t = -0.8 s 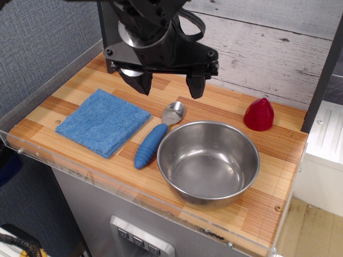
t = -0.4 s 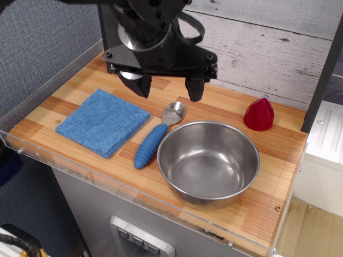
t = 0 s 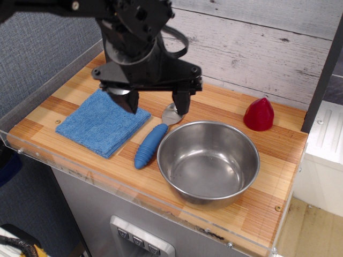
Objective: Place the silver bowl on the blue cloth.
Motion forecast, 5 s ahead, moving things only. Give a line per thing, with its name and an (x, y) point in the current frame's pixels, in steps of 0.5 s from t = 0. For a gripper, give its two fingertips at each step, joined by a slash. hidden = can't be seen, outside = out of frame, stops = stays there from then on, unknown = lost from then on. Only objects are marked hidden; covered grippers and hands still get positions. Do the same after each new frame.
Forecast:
silver bowl: (208, 164) (208, 164) (208, 164) (208, 164) (211, 168) (215, 160) (212, 135) (175, 110) (123, 92) (96, 90) (94, 98)
black robot gripper: (133, 113)/(183, 114) (133, 144)/(179, 144) (139, 159)/(178, 160) (148, 172)/(174, 173) (156, 175)/(170, 175) (161, 162)/(171, 163) (155, 135)/(166, 135) (118, 113)/(130, 112) (70, 100)/(81, 98) (47, 99)/(57, 97) (48, 107)/(58, 104)

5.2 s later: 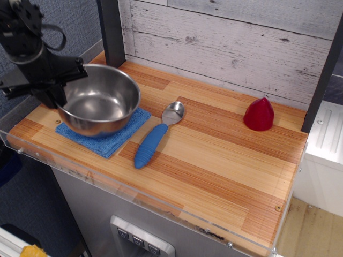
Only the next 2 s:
black robot gripper: (54, 109)/(63, 105) (61, 115)/(73, 110) (53, 120)/(83, 108) (42, 108)/(82, 94) (42, 88)/(85, 74)

